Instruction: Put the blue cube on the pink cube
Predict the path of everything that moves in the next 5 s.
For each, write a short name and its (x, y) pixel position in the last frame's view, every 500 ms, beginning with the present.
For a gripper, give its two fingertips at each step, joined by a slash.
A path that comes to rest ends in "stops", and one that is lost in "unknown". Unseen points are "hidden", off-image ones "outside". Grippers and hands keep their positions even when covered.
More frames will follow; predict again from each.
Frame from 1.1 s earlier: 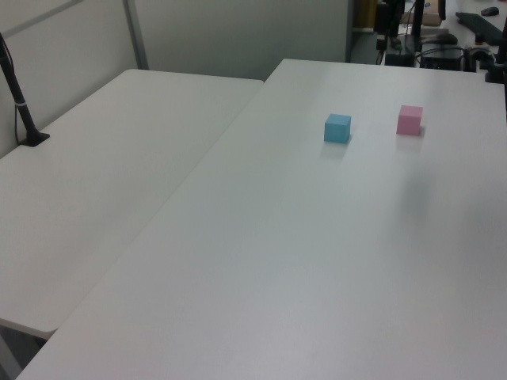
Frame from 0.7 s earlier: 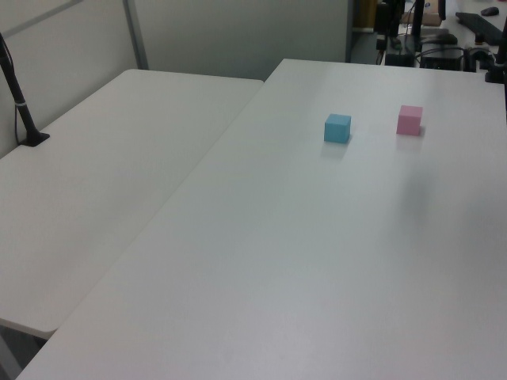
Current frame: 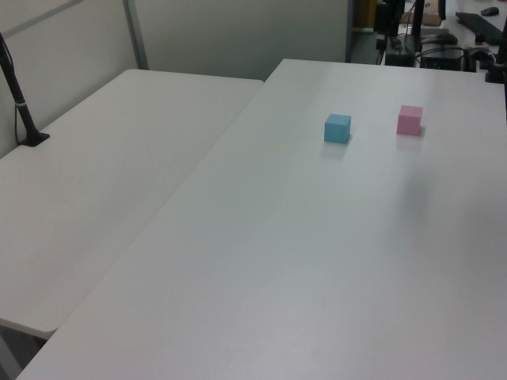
blue cube: (337, 128) (337, 128) (337, 128) (337, 128) (337, 128) (337, 128) (339, 119) (352, 90) (394, 70) (412, 88) (412, 94)
gripper: (393, 37)/(382, 49) (394, 35)/(384, 48) (387, 39)/(385, 52) (364, 69)/(357, 83) (347, 100)/(337, 116) (348, 112)/(338, 128) (343, 118)/(336, 128) (360, 80)/(351, 89) (401, 63)/(395, 73) (417, 83)/(413, 92) (417, 85)/(413, 95)

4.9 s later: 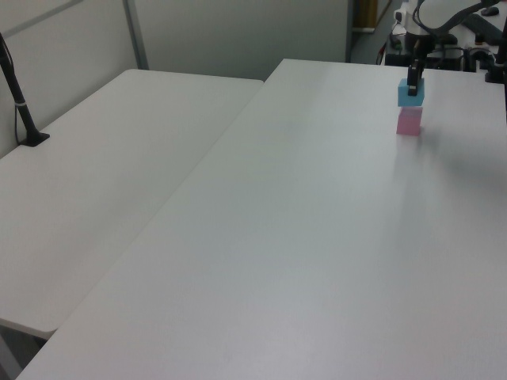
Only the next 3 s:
gripper: (417, 85)/(413, 95) (420, 90)/(417, 99) (419, 91)/(415, 102) (422, 80)/(415, 96) (428, 34)/(415, 45) (408, 32)/(393, 42) unknown

